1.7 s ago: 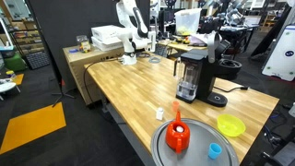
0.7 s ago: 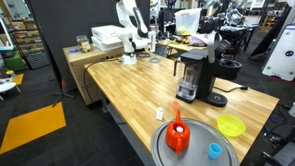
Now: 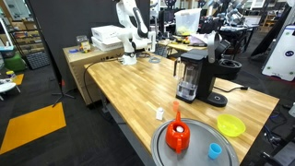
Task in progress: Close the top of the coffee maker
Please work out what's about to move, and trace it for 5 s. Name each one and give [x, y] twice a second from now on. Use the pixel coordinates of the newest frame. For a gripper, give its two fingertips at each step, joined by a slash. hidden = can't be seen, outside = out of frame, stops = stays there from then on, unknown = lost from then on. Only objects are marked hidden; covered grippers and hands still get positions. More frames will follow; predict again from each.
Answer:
black robot gripper: outside outside outside outside outside [264, 22]/[269, 23] [249, 20]/[255, 21] [240, 18]/[246, 19] [241, 18]/[247, 19] [243, 13]/[250, 15] [247, 5]/[254, 6]

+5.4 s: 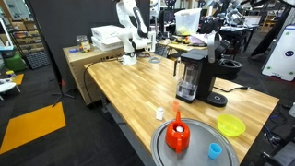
black robot gripper: [240, 5]/[251, 6] [232, 9]/[244, 11] [226, 11]/[237, 13] [222, 12]/[233, 14] [221, 12]/[232, 14] [220, 13]/[231, 15] [219, 14]/[230, 16] [218, 15]/[229, 18] stops

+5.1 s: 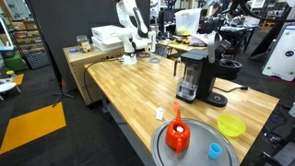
black robot gripper: [218, 15]/[228, 18] [217, 15]/[227, 18] [216, 16]/[226, 19] [213, 19]/[222, 22] [212, 19]/[221, 22] [210, 19]/[220, 23] [208, 20]/[218, 23] [206, 20]/[215, 24] [204, 19]/[214, 24] [204, 20]/[214, 25] [205, 21]/[215, 26]

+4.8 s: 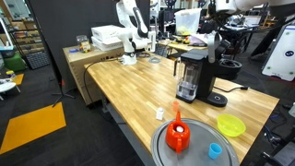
black robot gripper: [205, 21]/[215, 26] [206, 21]/[215, 26] [206, 23]/[215, 27] [207, 25]/[216, 28] [208, 26]/[216, 29] [208, 26]/[216, 29] [208, 27]/[217, 29] [208, 27]/[217, 29] [208, 27]/[217, 29] [208, 28]/[216, 30] [207, 31]/[216, 33]

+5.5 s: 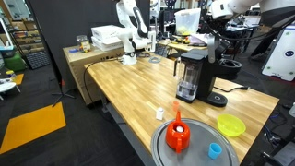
coffee maker lid with silver handle: [218, 47] [218, 47] [218, 47] [218, 47] [222, 48] [225, 51] [227, 54] [227, 57] [226, 59] stops
black robot gripper: [206, 33]/[215, 36] [206, 34]/[215, 36] [206, 35]/[215, 37] [209, 36]/[217, 37] [218, 36]/[226, 38] [230, 39]/[237, 42] [237, 44]/[244, 46] [242, 50]/[248, 53] [241, 55]/[246, 57] [246, 49]/[252, 52] [251, 44]/[257, 48]

